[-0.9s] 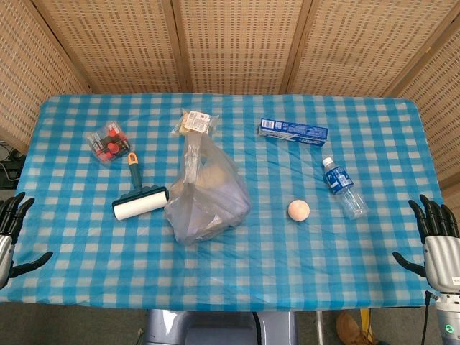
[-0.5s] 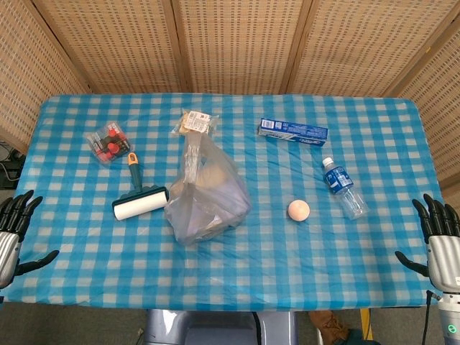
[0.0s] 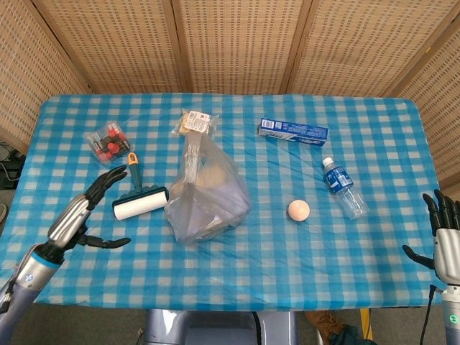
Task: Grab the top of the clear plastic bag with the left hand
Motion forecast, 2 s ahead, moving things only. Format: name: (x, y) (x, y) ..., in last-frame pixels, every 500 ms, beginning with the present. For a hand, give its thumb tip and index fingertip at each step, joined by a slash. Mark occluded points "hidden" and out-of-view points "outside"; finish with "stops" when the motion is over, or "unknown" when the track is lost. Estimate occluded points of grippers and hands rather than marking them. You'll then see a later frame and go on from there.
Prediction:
left robot hand: (130, 240)/(126, 173) (189, 224)/(203, 155) (225, 217)/(241, 162) (251, 206)/(252, 176) (256, 197)/(235, 192)
right robot hand: (403, 247)/(423, 195) (410, 244)/(433, 192) stops

